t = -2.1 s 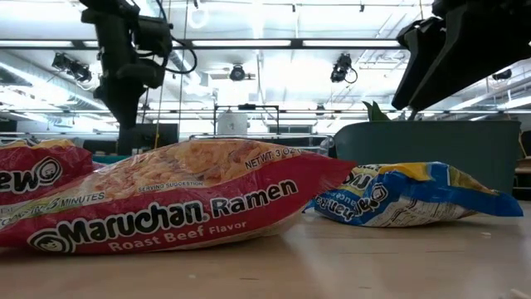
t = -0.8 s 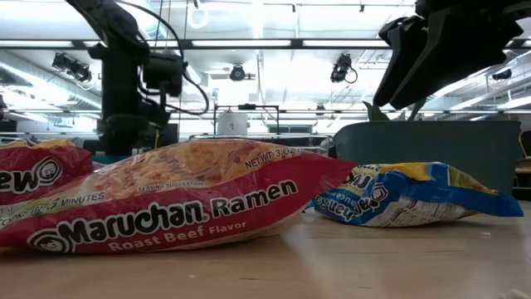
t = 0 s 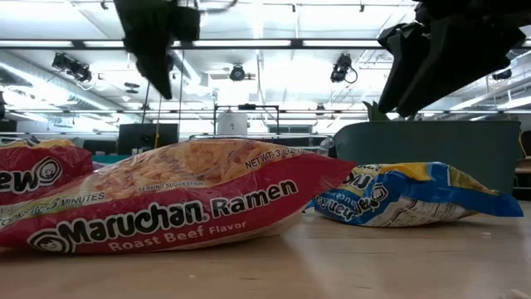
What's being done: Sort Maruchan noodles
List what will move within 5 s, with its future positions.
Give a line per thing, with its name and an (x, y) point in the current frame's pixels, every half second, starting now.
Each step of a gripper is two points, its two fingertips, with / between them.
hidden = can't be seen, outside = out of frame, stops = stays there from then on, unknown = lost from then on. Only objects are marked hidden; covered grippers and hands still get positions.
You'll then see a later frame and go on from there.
blue Maruchan ramen packet: hidden hidden hidden hidden hidden hidden hidden hidden (215, 123) (177, 112) (137, 123)
robot's left gripper: (172, 100)/(171, 93) (203, 134)/(207, 126) (285, 158)/(290, 156) (274, 183)/(278, 184) (281, 177)/(283, 176) (288, 155)/(292, 151) (276, 184)/(283, 182) (278, 190)/(278, 190) (256, 123)/(256, 123) (182, 63)/(182, 63) (153, 78)/(153, 78)
robot's right gripper: (399, 115)/(381, 112) (401, 117)/(382, 112) (391, 70)/(381, 66) (373, 50)/(366, 50) (384, 44)/(376, 48) (384, 38)/(375, 42) (383, 34)/(374, 39) (384, 32)/(374, 38) (384, 32)/(374, 38) (384, 30)/(373, 36) (383, 24)/(372, 31)

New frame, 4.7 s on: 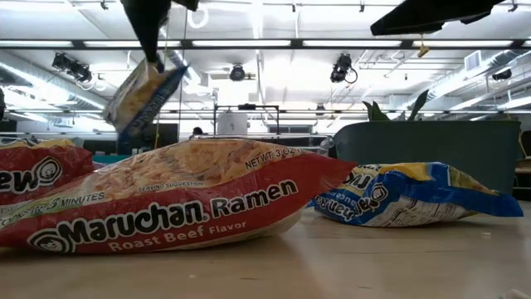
blue Maruchan ramen packet: (144, 103) (131, 140) (147, 157) stops
blue Maruchan ramen packet: (409, 194) (409, 194) (409, 194) (409, 194) (409, 194) (409, 194) (408, 194) (407, 194) (331, 158) (241, 66) (188, 97)
robot's left gripper: (155, 64)/(155, 64) (138, 107)/(138, 107) (171, 147)/(171, 147) (177, 143)/(171, 148) (239, 78)/(241, 71) (293, 135)/(297, 128) (317, 188)/(321, 188) (320, 197)/(321, 198) (284, 120)/(284, 120) (224, 38)/(224, 37) (183, 67)/(183, 67)

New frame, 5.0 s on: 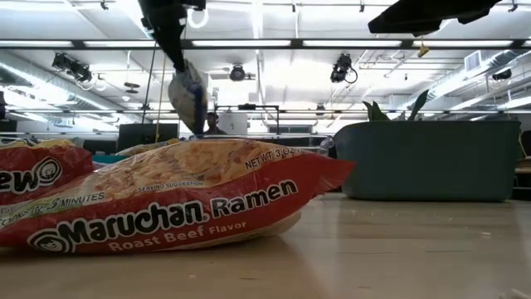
blue Maruchan ramen packet: (188, 97) (168, 120) (157, 131) (150, 134) (148, 134) (147, 135) stops
robot's left gripper: (183, 67)/(183, 67) (166, 91)/(166, 91) (128, 131)/(128, 132) (134, 109)/(134, 108) (156, 97)/(159, 96) (149, 124)/(151, 124) (179, 75)/(178, 66) (154, 60)/(145, 45) (89, 95)/(75, 77) (44, 117)/(22, 99) (40, 150)/(18, 137)
robot's right gripper: (382, 22)/(370, 30) (384, 21)/(371, 30) (383, 16)/(370, 27) (383, 17)/(369, 26) (382, 12)/(368, 22) (379, 15)/(367, 25) (381, 15)/(366, 27) (311, 11)/(299, 26) (338, 149)/(311, 144) (367, 148)/(313, 119) (336, 192)/(284, 144)

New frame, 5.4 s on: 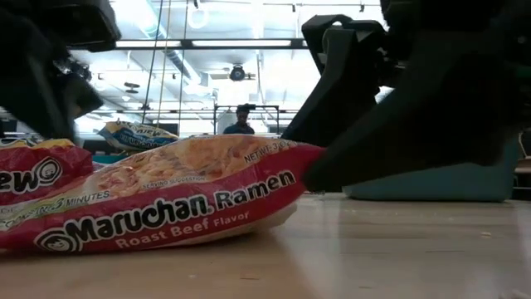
red Maruchan ramen packet: (169, 194) (252, 151) (308, 94) (334, 47) (342, 46) (367, 91) hidden hidden hidden hidden hidden
red Maruchan ramen packet: (35, 183) (35, 189) (35, 192) (35, 192) (35, 192) (35, 192) (35, 192) (35, 192) (35, 192) (46, 193) (60, 195)
robot's left gripper: (71, 148)/(55, 138) (115, 131)/(106, 121) (203, 79)/(203, 69) (234, 60)/(236, 55) (223, 44)/(226, 45) (218, 56)/(221, 55) (233, 50)/(233, 42) (225, 68)/(225, 58) (175, 90)/(170, 78) (106, 96)/(95, 79) outside
robot's right gripper: (307, 182)/(281, 157) (300, 108)/(299, 108) (331, 17)/(330, 17) outside (346, 6)/(346, 6) (367, 52)/(367, 52) (381, 116)/(381, 116) (414, 126)/(414, 127) (389, 86)/(388, 93) (354, 67)/(350, 77) (350, 39)/(342, 52)

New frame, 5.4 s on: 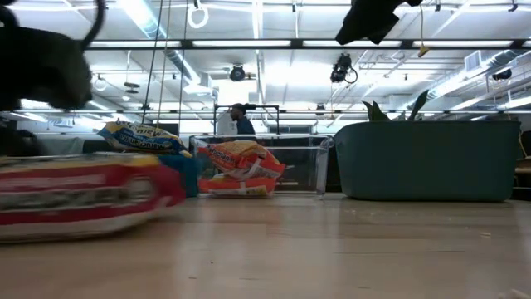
red Maruchan ramen packet: (71, 197) (242, 193) (275, 193) (277, 190) (305, 139) (350, 72) (389, 74) (423, 110) hidden hidden hidden
robot's left gripper: outside (166, 168)/(162, 163) (146, 170)/(139, 163) (144, 170)/(136, 163) (137, 171)/(129, 163) (138, 171)/(129, 163) (128, 172)/(118, 164) (130, 171)/(120, 163) (119, 174)/(108, 165) (140, 73)/(128, 53) (153, 34)/(150, 29)
robot's right gripper: (348, 28)/(341, 43) (361, 89)/(346, 98) (376, 185)/(353, 171) (356, 187)/(353, 186) (357, 117)/(356, 116) (367, 34)/(367, 34) (404, 48)/(404, 48) (429, 78)/(429, 78) (451, 130)/(450, 129) (418, 92)/(418, 92) (391, 65)/(389, 75)

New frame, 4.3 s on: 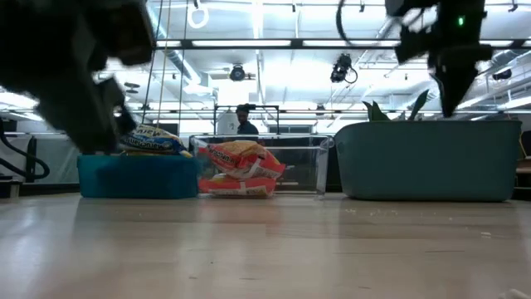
robot's left gripper: (110, 154)/(99, 139) (154, 41)/(150, 31) (153, 33)/(152, 31) (136, 38)/(136, 37) (117, 17)/(117, 17) outside outside stops
robot's right gripper: (452, 119)/(450, 118) (394, 72)/(393, 79) (398, 59)/(394, 71) (414, 53)/(409, 64) (417, 50)/(412, 61) (416, 47)/(411, 59) stops

